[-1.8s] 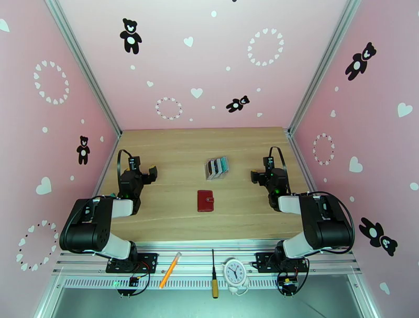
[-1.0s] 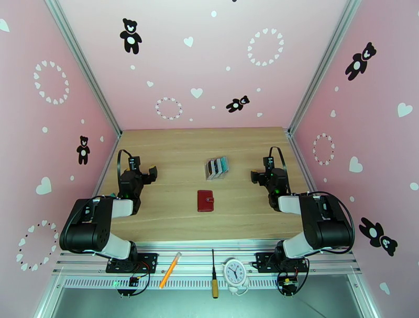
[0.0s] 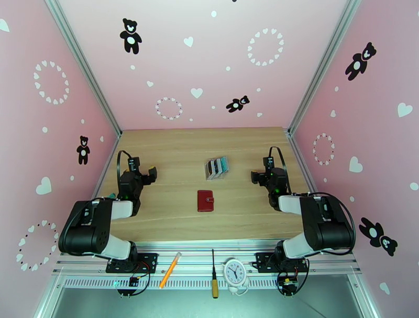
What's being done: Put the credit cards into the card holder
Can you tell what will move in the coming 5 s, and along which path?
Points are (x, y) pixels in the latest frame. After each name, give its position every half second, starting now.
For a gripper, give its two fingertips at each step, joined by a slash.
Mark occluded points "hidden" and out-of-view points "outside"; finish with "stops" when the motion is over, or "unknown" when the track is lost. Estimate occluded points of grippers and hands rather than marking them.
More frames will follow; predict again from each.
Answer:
left gripper: (125, 171)/(153, 167) (115, 171)/(143, 162) (133, 167)/(156, 160) (161, 181)/(175, 181) (183, 194)/(190, 199) (181, 201)/(187, 205) (182, 202)/(187, 205) (182, 202)/(187, 205) (182, 202)/(187, 205) (183, 202)/(187, 205) (186, 200)/(190, 202)
right gripper: (254, 171)/(280, 169) (264, 159)/(290, 163) (245, 163)/(264, 155) (224, 185)/(235, 174) (205, 203)/(210, 192) (206, 205)/(209, 197) (206, 203)/(208, 198) (207, 202)/(208, 199) stops

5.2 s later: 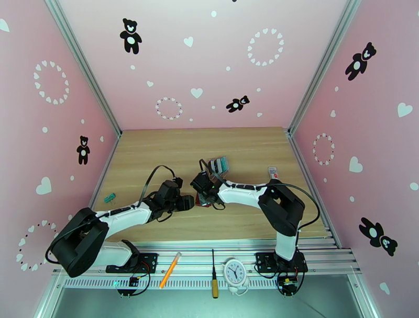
red leather card holder: (204, 197) (204, 197) (205, 196) (206, 195) (208, 195) (211, 196) (213, 197) (213, 197) (211, 196) stops
left gripper: (188, 199)/(191, 202) (193, 197)/(195, 199) (196, 194)/(199, 197) (198, 193)/(200, 196) (199, 193)/(200, 196) (199, 193)/(201, 196) (199, 193)/(201, 196) (201, 195)/(203, 198) stops
right gripper: (207, 199)/(208, 196) (207, 199)/(209, 196) (209, 198)/(210, 195) (211, 196)/(211, 193) (214, 196)/(215, 193) (218, 198)/(219, 194) (223, 199)/(223, 196) (225, 201)/(226, 198) (224, 199)/(225, 196) (222, 195)/(223, 192) (218, 192)/(219, 189)

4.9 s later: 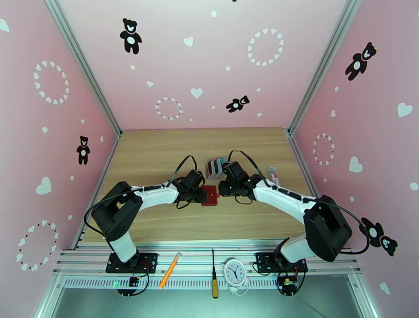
right gripper: (219, 192)/(220, 188) (213, 192)/(213, 189) (216, 194)/(217, 190) (218, 195)/(219, 192) (219, 195)/(220, 192) (218, 193)/(218, 190) (216, 193)/(216, 189) (213, 193)/(214, 189) (212, 192)/(212, 189) stops

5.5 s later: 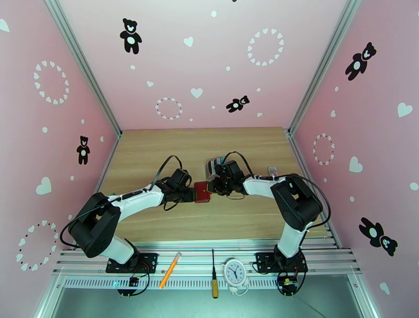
left gripper: (194, 193)/(195, 196) (195, 193)/(196, 197) (196, 194)/(197, 197) (197, 194)/(198, 197) (197, 194)/(199, 197) (198, 194)/(199, 196) (197, 193)/(199, 196) (196, 193)/(198, 196) (193, 196)/(195, 199) (190, 200)/(192, 202) (188, 202)/(189, 204)

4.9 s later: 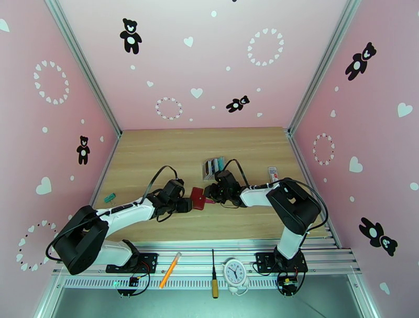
left gripper: (188, 202)/(189, 205) (187, 200)/(188, 203) (187, 200)/(189, 202) (188, 199)/(190, 202) (190, 197)/(191, 200) (191, 195)/(192, 198) (183, 195)/(184, 198) (183, 198)/(184, 201) (189, 203)/(191, 206) (197, 205)/(198, 207) (197, 203)/(198, 205)
right gripper: (204, 196)/(204, 192) (203, 196)/(204, 192) (202, 194)/(202, 191) (201, 193)/(201, 190) (198, 191)/(199, 188) (195, 191)/(195, 188) (191, 190)/(191, 187) (192, 190)/(193, 187) (197, 191)/(198, 188) stops

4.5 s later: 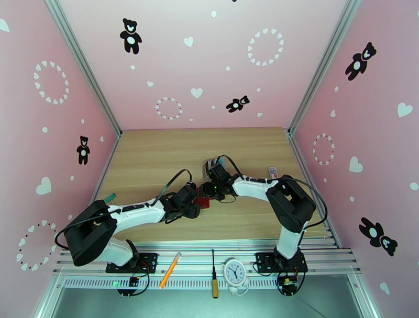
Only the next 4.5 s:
red leather card holder: (201, 198) (200, 198) (199, 196) (198, 196) (196, 196) (195, 195) (194, 195) stops
left gripper: (197, 205)/(198, 207) (197, 203)/(198, 205) (196, 202)/(198, 203) (196, 199)/(198, 201) (195, 199)/(197, 201) (192, 201)/(194, 203) (191, 201)/(193, 203) (194, 197)/(196, 199) (193, 194)/(195, 196) (193, 194)/(195, 196)
right gripper: (201, 192)/(202, 189) (200, 192)/(200, 189) (199, 192)/(200, 188) (197, 191)/(197, 187) (194, 190)/(195, 187) (190, 188)/(191, 185) (186, 186)/(187, 183) stops

